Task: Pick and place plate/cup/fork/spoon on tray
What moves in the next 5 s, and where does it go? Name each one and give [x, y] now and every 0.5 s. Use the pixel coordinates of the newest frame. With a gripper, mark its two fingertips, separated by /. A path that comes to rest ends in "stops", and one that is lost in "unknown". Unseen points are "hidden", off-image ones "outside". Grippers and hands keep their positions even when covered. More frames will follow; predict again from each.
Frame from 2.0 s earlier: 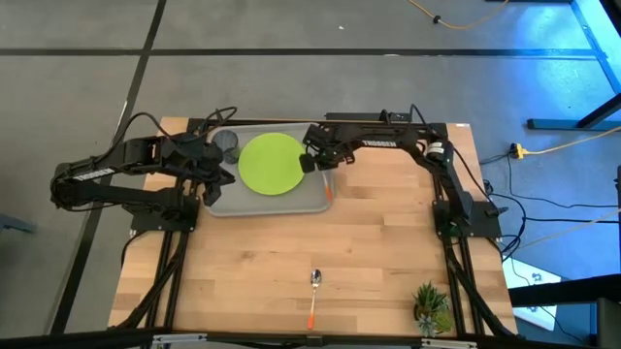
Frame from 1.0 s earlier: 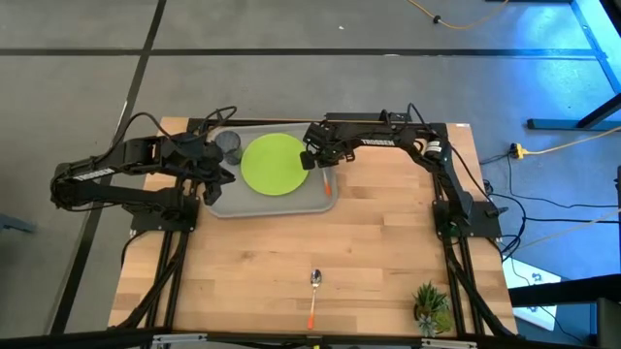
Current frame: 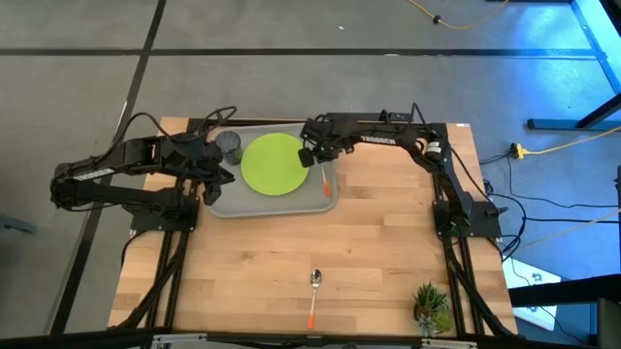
grey plastic tray: [273, 170] [273, 170] [273, 170] [273, 170] [279, 177] [285, 184] [294, 192] stops
lime green plate: [275, 164] [275, 164] [275, 164] [275, 164] [281, 170] [287, 177] [297, 186] stops
dark translucent cup: [229, 147] [229, 147] [229, 147] [229, 147] [235, 153] [241, 158] [251, 165] stops
orange-handled fork: [323, 172] [323, 172] [323, 172] [323, 172] hidden hidden hidden [347, 200] stops
robot's left gripper: [234, 177]/[235, 179] [224, 192]/[225, 194] [230, 201]/[230, 201] [229, 203]/[229, 203] [229, 205]/[229, 205] [230, 209]/[230, 209] stops
robot's right gripper: [320, 159]/[322, 159] [313, 167]/[314, 167] [316, 183]/[316, 183] [316, 198]/[316, 198] [321, 211]/[321, 211] [331, 223]/[331, 223] [340, 233]/[341, 233] [332, 218]/[332, 218] [305, 184]/[305, 183] [299, 183]/[299, 183] [298, 191]/[298, 191]

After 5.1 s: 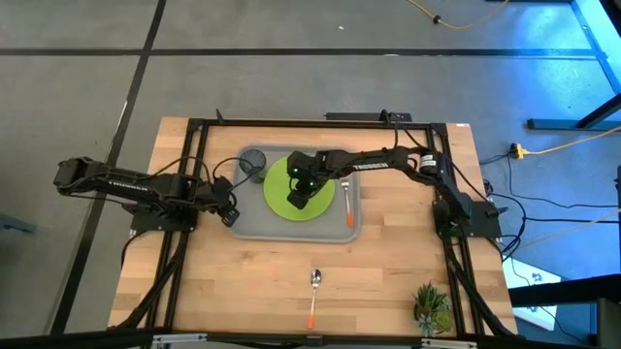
robot's left gripper: [235, 207]/[235, 207] [235, 207]/[235, 207] [236, 207]/[236, 207] [236, 207]/[236, 207] [240, 209]/[240, 209] [248, 225]/[248, 225] [244, 236]/[244, 236] stops
robot's right gripper: [298, 191]/[298, 191] [298, 187]/[298, 187] [295, 197]/[295, 196] [296, 185]/[296, 185] [324, 208]/[324, 208] [329, 240]/[329, 240] [323, 256]/[325, 255] [315, 270]/[316, 268] stops

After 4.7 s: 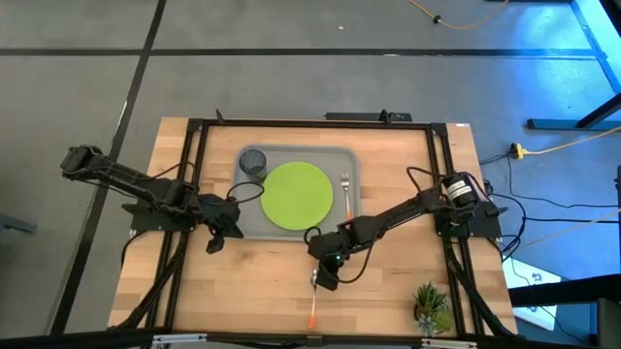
robot's right gripper: [319, 273]/[320, 272] [318, 273]/[318, 271] [316, 272]/[316, 270] [311, 271]/[311, 270] [309, 280]/[309, 278] [314, 296]/[316, 295] [315, 295]/[316, 295] [317, 298]/[320, 296] [318, 300]/[321, 297] [317, 295]/[320, 293] [317, 295]/[320, 292]

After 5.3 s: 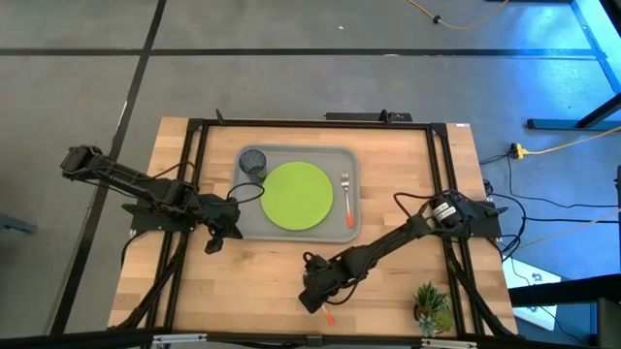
orange-handled spoon: [319, 298] [319, 298] [319, 298] [320, 296] [321, 289] [323, 283] stops
robot's right gripper: [316, 297]/[319, 294] [315, 296]/[317, 294] [317, 292]/[318, 291] [317, 291]/[317, 291] [323, 279]/[323, 279] stops

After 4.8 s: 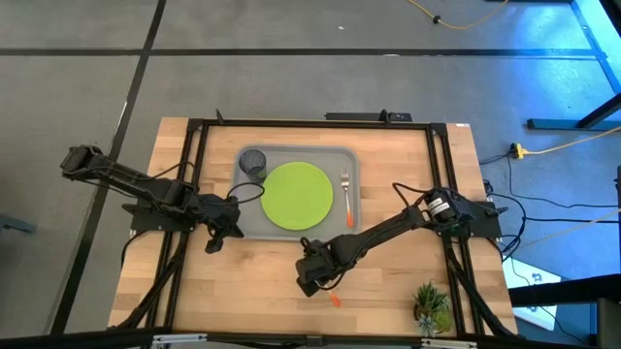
orange-handled spoon: [323, 281] [323, 281] [325, 272] [328, 250] [332, 229] [328, 201] [327, 186] [331, 188] [332, 191] stops
robot's right gripper: [319, 278]/[322, 276] [322, 279]/[323, 278] [326, 274]/[326, 274] [325, 266]/[325, 266] [336, 234]/[336, 234] [334, 198]/[334, 198] [327, 186]/[327, 186] [332, 187]/[332, 187] [335, 187]/[335, 187] [333, 192]/[334, 192] [332, 193]/[335, 192]

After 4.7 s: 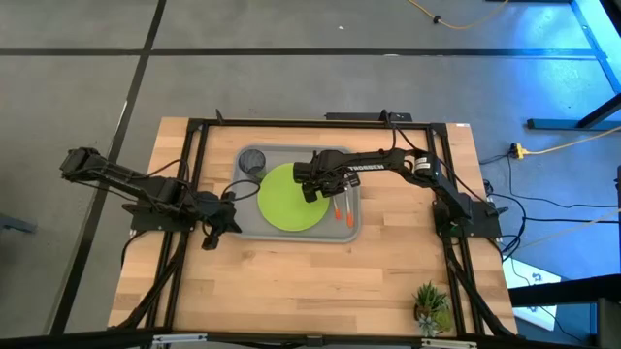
robot's left gripper: [241, 232]/[241, 232] [242, 232]/[242, 232] [242, 230]/[242, 230] [244, 227]/[244, 227] [244, 225]/[244, 225] [245, 224]/[245, 224] [245, 224]/[245, 224] [245, 224]/[245, 224] [249, 221]/[249, 221] [249, 197]/[249, 197] [246, 190]/[246, 190]
robot's right gripper: [332, 193]/[334, 192] [331, 184]/[333, 183] [319, 165]/[319, 165] [318, 168]/[318, 168] [320, 173]/[320, 173] [328, 178]/[328, 178] [326, 178]/[326, 178] [325, 177]/[325, 177] [321, 175]/[321, 175] [324, 189]/[324, 189] [352, 195]/[352, 195]

